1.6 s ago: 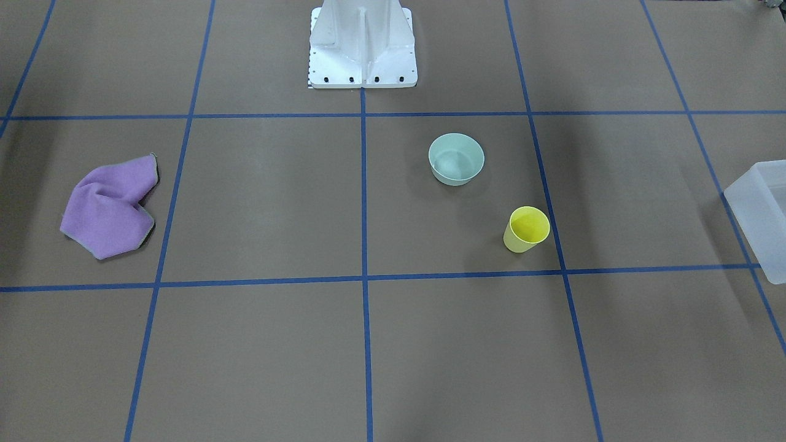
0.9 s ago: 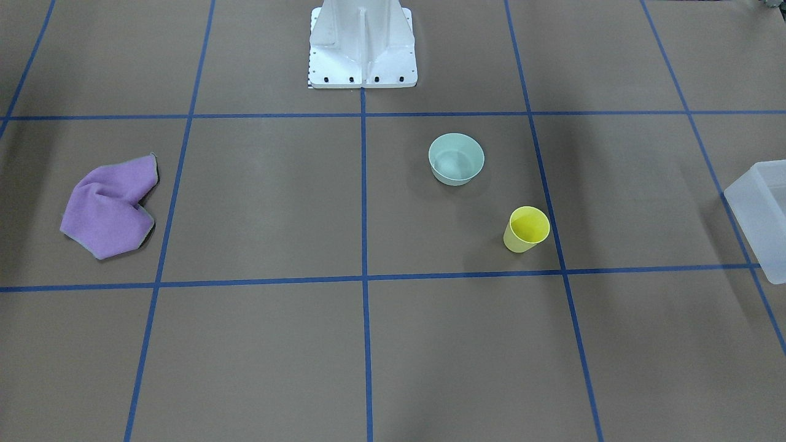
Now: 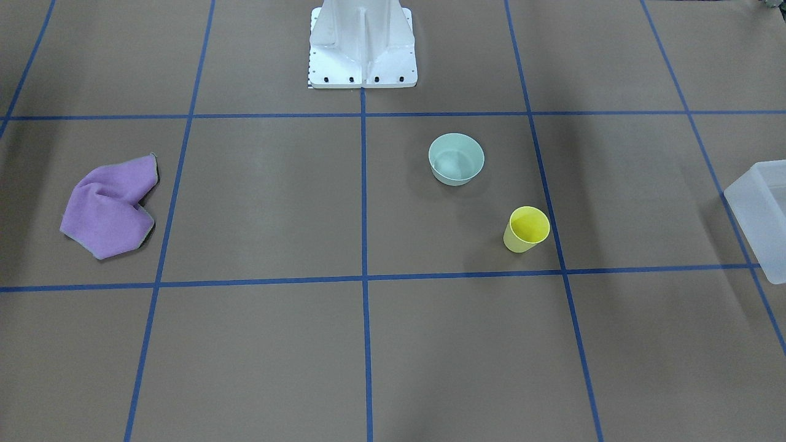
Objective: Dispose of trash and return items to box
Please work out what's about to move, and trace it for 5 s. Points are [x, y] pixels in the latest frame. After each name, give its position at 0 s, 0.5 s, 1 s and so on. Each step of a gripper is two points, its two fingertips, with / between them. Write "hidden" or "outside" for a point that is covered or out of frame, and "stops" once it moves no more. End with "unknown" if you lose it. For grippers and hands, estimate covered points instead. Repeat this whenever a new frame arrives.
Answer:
yellow cup: [526, 230] [526, 230] [526, 230] [526, 230] [526, 230] [526, 230] [526, 230] [526, 230] [526, 230] [523, 221] [518, 207]
robot's left gripper: outside outside outside outside outside [720, 179]/[684, 186] [621, 188]/[586, 199] [580, 206]/[545, 219] [564, 213]/[531, 224] [549, 219]/[530, 226] [532, 215]/[531, 215]

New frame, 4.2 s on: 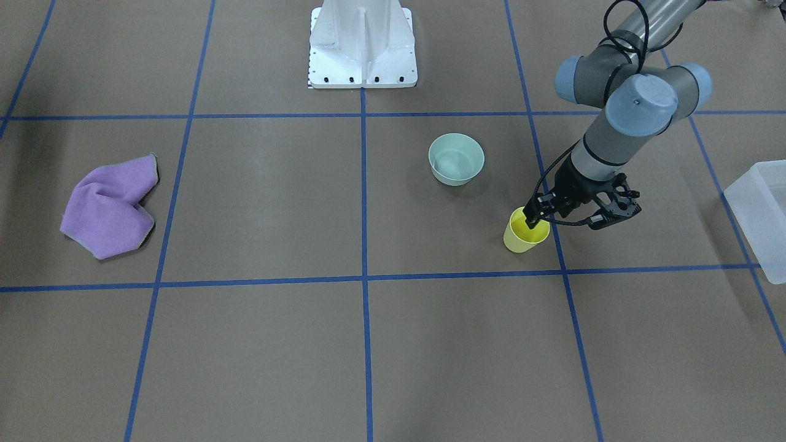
yellow cup: [526, 230] [521, 215] [517, 201] [578, 197] [654, 195] [720, 193] hidden hidden hidden hidden hidden
purple cloth: [111, 206] [111, 206] [111, 206] [111, 206] [111, 206] [110, 206] [109, 207] [108, 208] [98, 197] [76, 169] [47, 149]
robot's left gripper: [559, 216]/[528, 226] [544, 220]/[530, 224] [529, 201]/[528, 202] [566, 192]/[565, 192] [642, 194]/[641, 195] [751, 187]/[750, 187] outside outside outside outside outside
robot's right gripper: outside outside outside [19, 193]/outside [86, 200]/[34, 218] [126, 197]/[80, 219] [123, 199]/[78, 218] [100, 206]/[84, 212] [78, 187]/[76, 188] [45, 154]/[44, 155] outside

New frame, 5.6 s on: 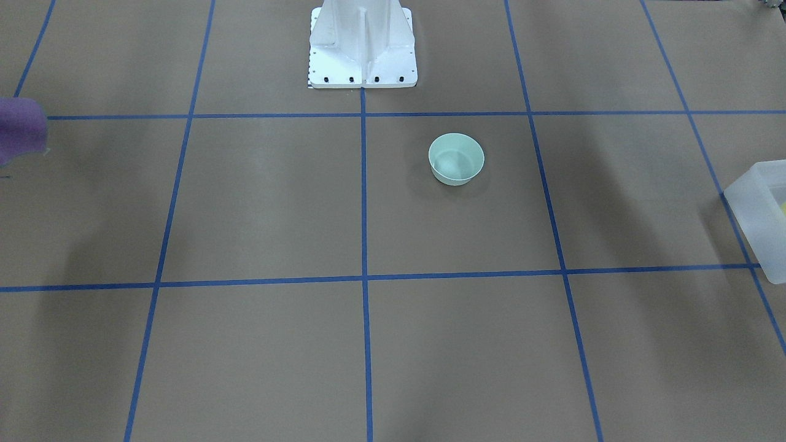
mint green bowl: [456, 158] [456, 158] [456, 158] [456, 158] [456, 158] [456, 158] [456, 158] [455, 159] [453, 160] [452, 161] [439, 158]
robot's left gripper: outside outside outside outside outside/[757, 190] [650, 181]/[616, 193] [584, 166]/[550, 176] [534, 155]/[499, 164] [496, 144]/[462, 152] [475, 151]/[448, 158] [457, 153]/[455, 153]

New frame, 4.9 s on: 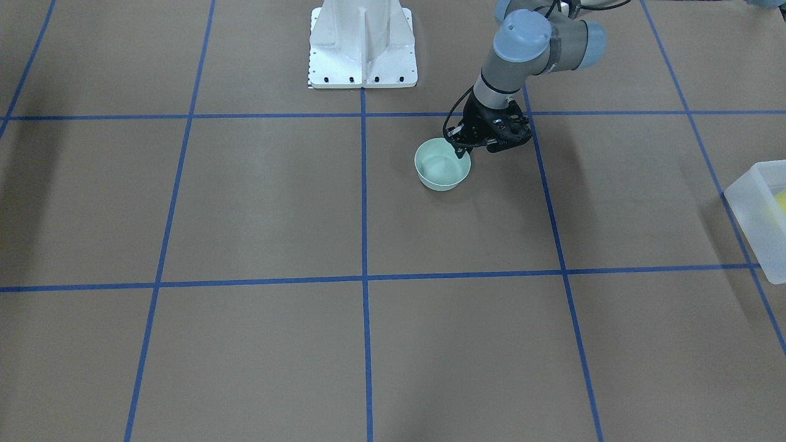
mint green bowl: [442, 163] [428, 141] [523, 159] [627, 180] [682, 192] hidden hidden hidden hidden hidden hidden
robot's left gripper: [461, 155]/[455, 157] [448, 133]/[447, 133] [496, 148]/[496, 148] [619, 170]/[619, 170] [783, 182]/[783, 182] outside outside outside outside outside outside

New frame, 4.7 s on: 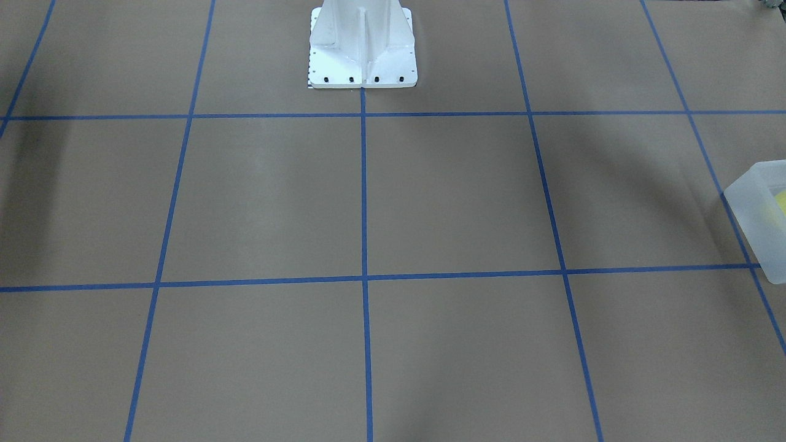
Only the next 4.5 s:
robot's left gripper: outside outside outside outside outside/[785, 197] outside outside stops

